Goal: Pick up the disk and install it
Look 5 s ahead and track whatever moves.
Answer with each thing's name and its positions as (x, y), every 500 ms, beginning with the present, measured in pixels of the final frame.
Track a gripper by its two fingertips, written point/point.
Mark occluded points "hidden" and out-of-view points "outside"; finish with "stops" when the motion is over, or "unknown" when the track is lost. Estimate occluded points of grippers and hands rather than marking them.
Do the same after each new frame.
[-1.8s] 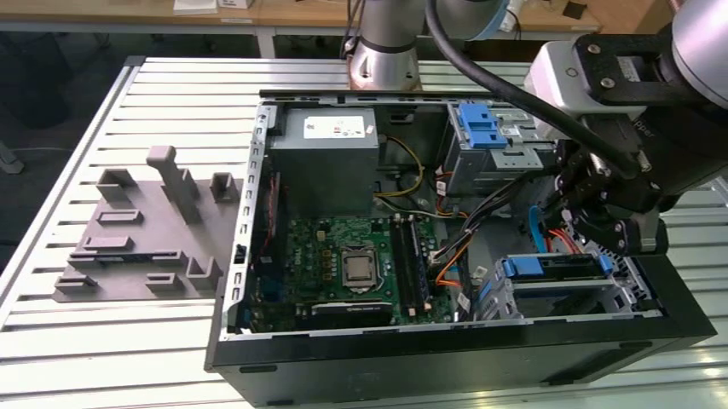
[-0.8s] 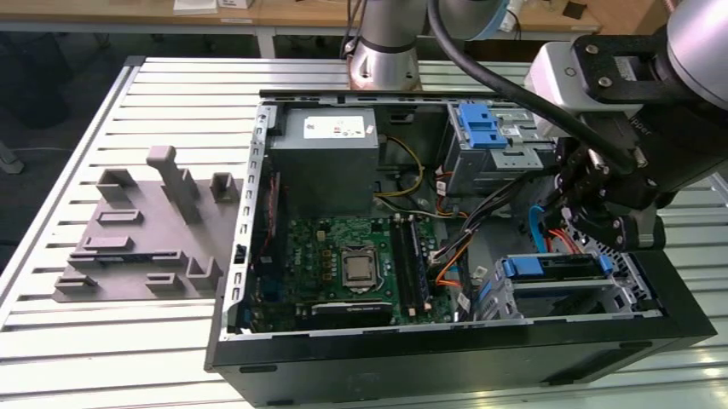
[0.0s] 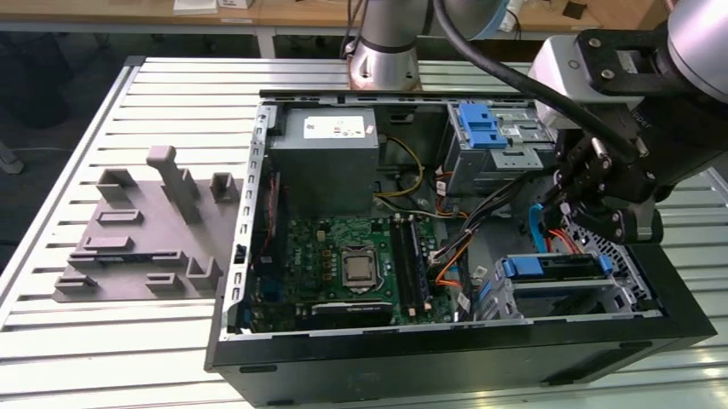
gripper: (551, 204)/(553, 210) (551, 203)/(553, 209) (552, 205)/(553, 211) (548, 200)/(552, 214) (545, 202)/(550, 220) (545, 208)/(550, 225) (545, 212)/(551, 229) (546, 221)/(548, 226) stops

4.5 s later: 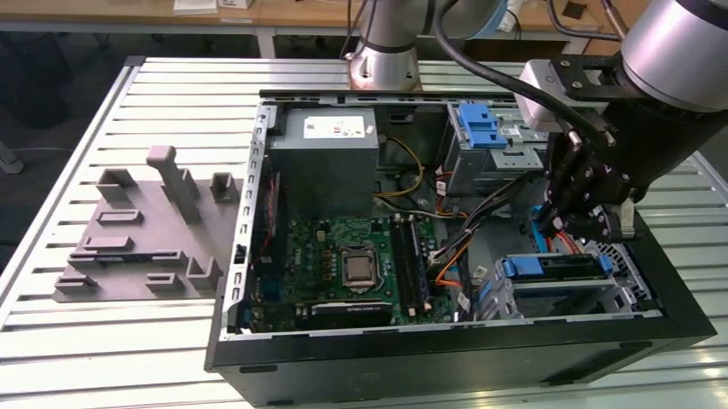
gripper: (545, 223)/(547, 228) (545, 223)/(547, 229) (546, 231)/(548, 237) (547, 233)/(549, 238) (548, 233)/(550, 239) (550, 236)/(552, 241) (550, 241)/(552, 247) (551, 242)/(553, 248) stops

